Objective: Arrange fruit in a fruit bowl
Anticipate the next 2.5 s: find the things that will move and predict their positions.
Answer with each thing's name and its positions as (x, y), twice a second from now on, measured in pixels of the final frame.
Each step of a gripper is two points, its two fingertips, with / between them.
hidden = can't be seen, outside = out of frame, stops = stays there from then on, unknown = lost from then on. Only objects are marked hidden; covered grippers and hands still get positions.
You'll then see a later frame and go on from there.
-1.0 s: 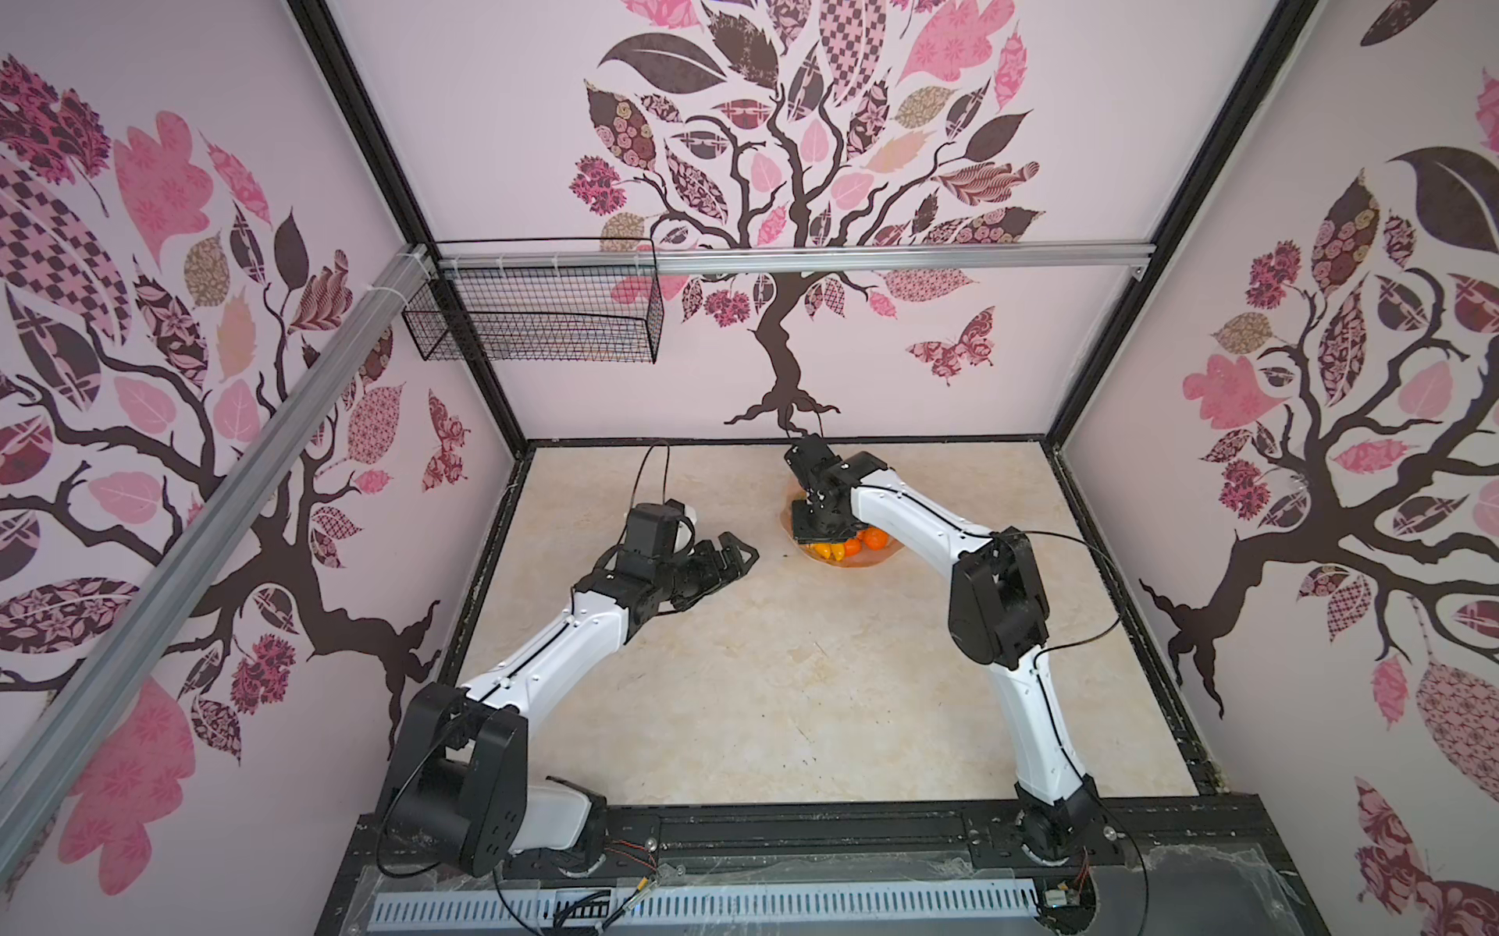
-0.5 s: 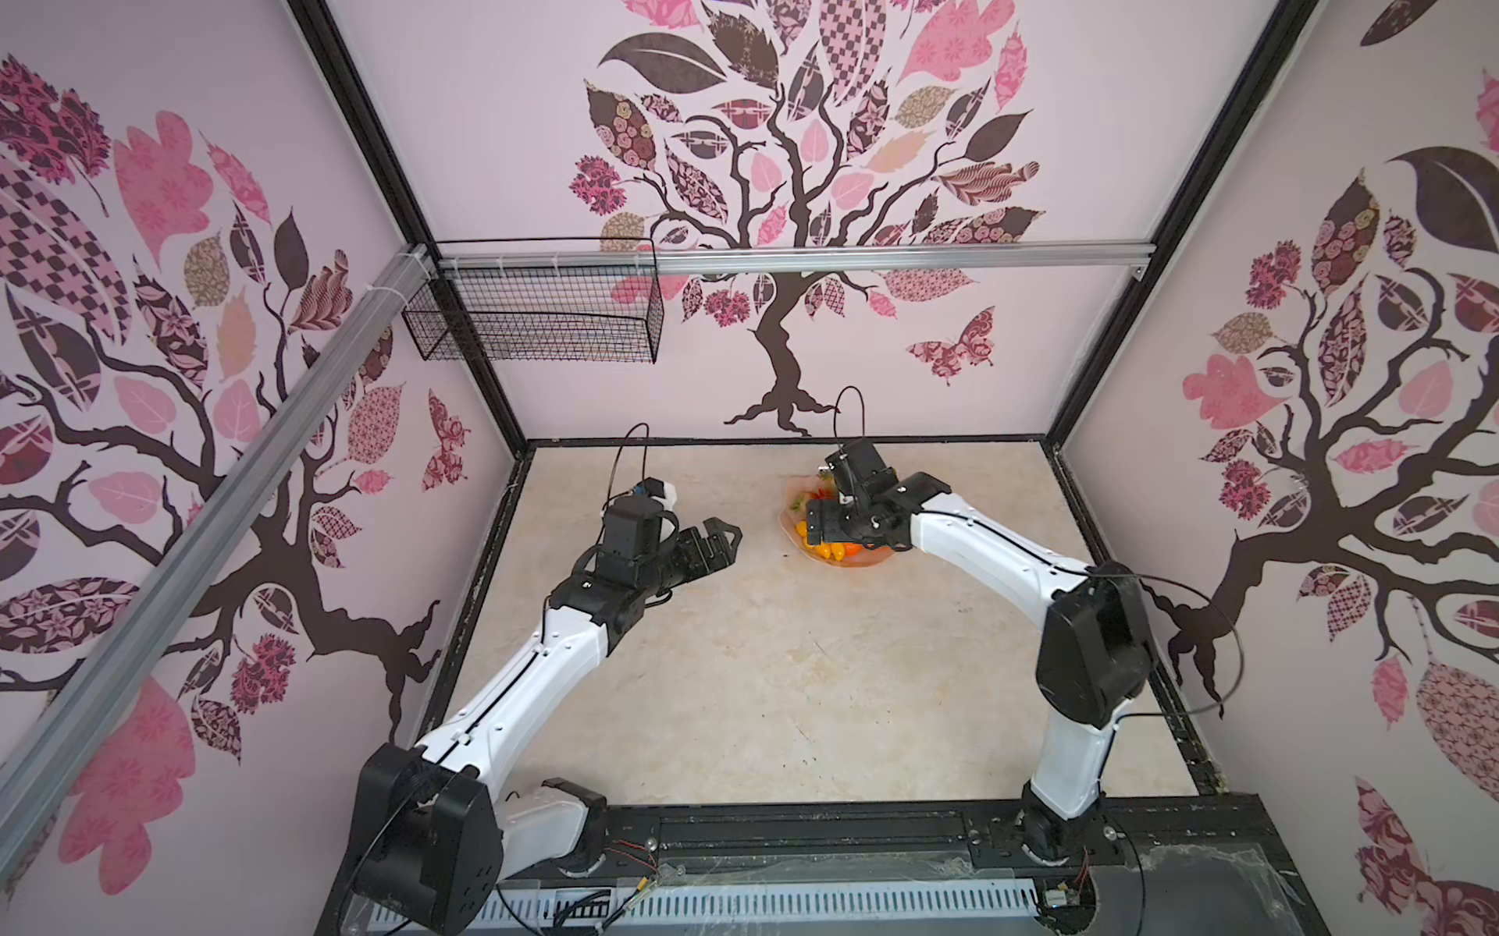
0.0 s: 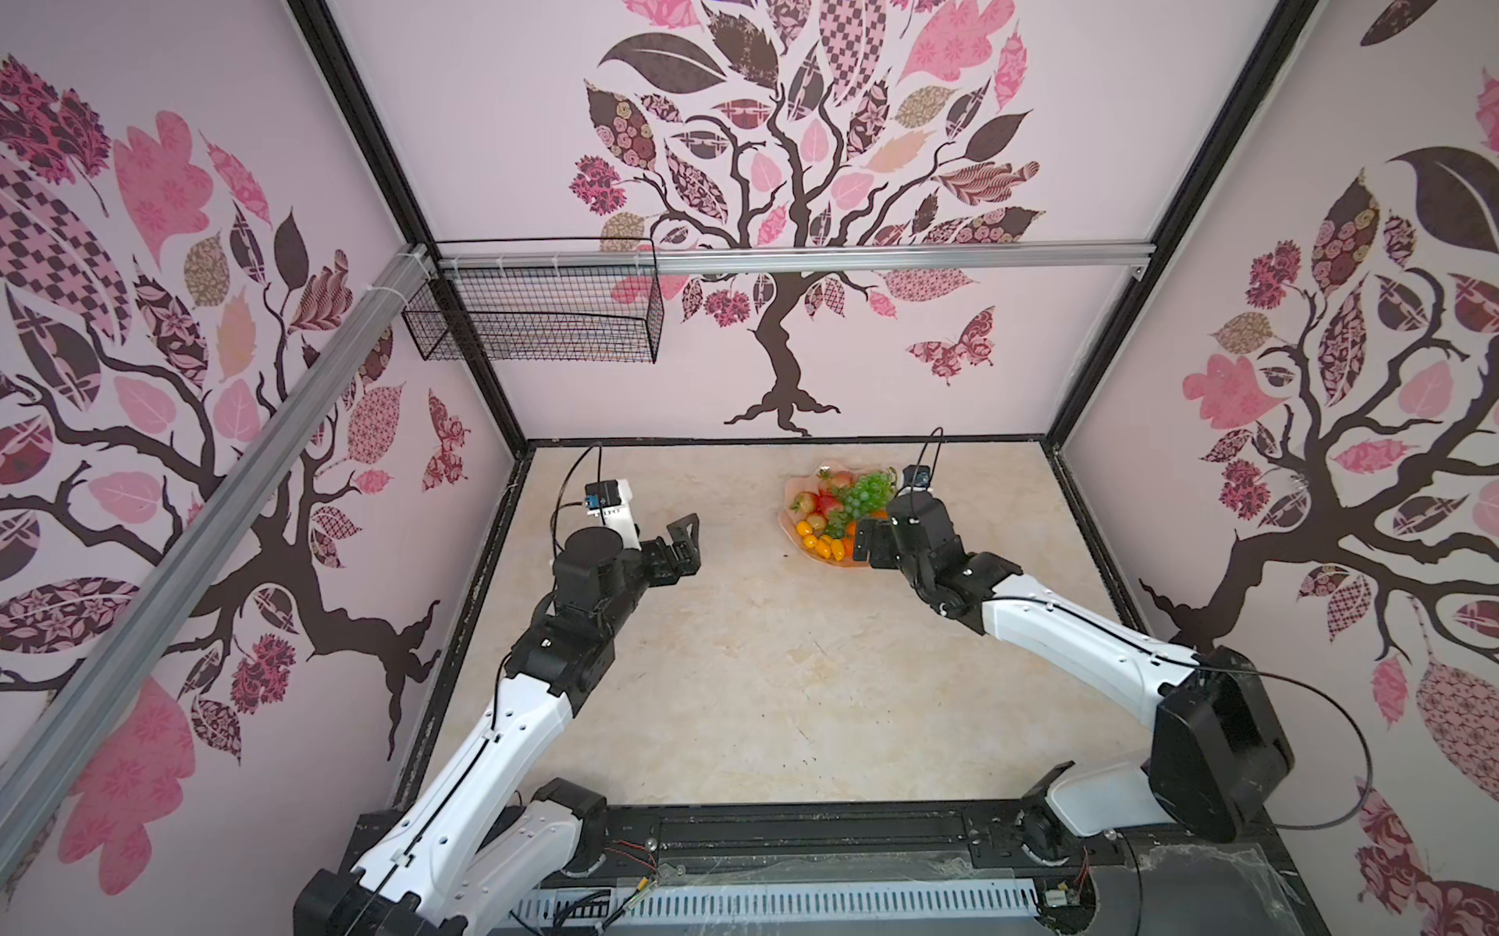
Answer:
robot's left gripper: (639, 528)/(697, 519) (572, 547)/(636, 538) (557, 565)/(618, 557) (576, 562)/(634, 557) stops
robot's right gripper: (860, 524)/(918, 527) (953, 534)/(1013, 548) (967, 551)/(1025, 566) (967, 550)/(1023, 564) (978, 548)/(1033, 562) (969, 557)/(1024, 568)

